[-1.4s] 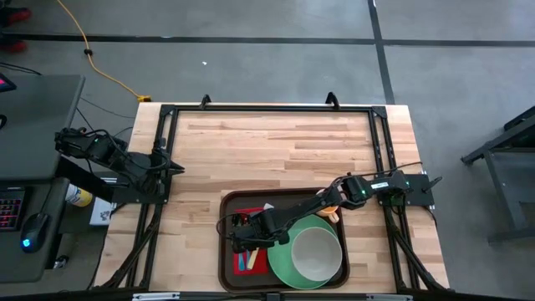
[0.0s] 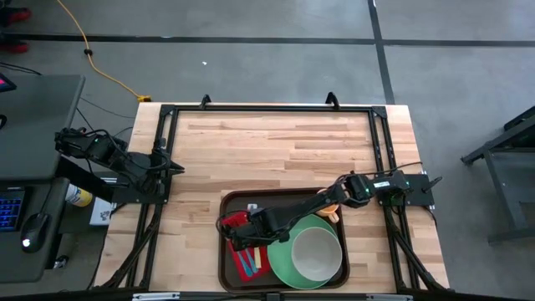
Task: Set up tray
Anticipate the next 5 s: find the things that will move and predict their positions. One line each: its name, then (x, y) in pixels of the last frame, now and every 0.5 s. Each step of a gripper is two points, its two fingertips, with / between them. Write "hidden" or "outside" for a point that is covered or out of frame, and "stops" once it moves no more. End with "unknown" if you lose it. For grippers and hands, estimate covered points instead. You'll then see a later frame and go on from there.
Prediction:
robot's right gripper: (253, 245)/(254, 245) (254, 242)/(254, 242) (254, 243)/(254, 243) (254, 245)/(254, 245) (254, 249)/(254, 249) (253, 248)/(256, 247) (252, 247)/(254, 246) (252, 240)/(252, 240) (251, 242)/(251, 242) (253, 219)/(253, 219) (244, 214)/(252, 209)

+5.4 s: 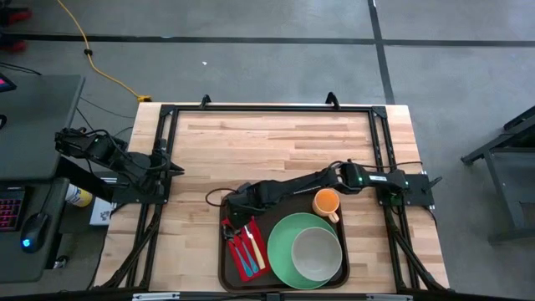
robot's right gripper: (244, 216)/(253, 210) (245, 218)/(253, 213) (249, 216)/(252, 215) (252, 215)/(252, 215) (257, 217)/(257, 217) (258, 216)/(258, 216) (262, 216)/(262, 216) (262, 214)/(262, 214) (262, 216)/(262, 216) (262, 218)/(262, 218) (257, 217)/(263, 215)

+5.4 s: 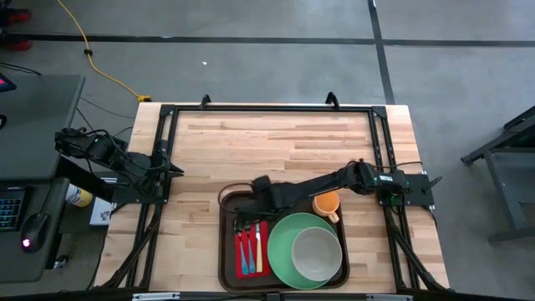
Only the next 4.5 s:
robot's left gripper: (185, 171)/(184, 174) (188, 167)/(188, 171) (194, 157)/(194, 161) (202, 164)/(202, 168) (205, 154)/(206, 158) (208, 147)/(208, 151) stops
robot's right gripper: (258, 201)/(266, 198) (278, 158)/(278, 158) (352, 128)/(352, 128) (368, 134)/(368, 134) (364, 143)/(364, 143) (349, 151)/(349, 151) (343, 153)/(343, 153) (345, 148)/(345, 148) stops

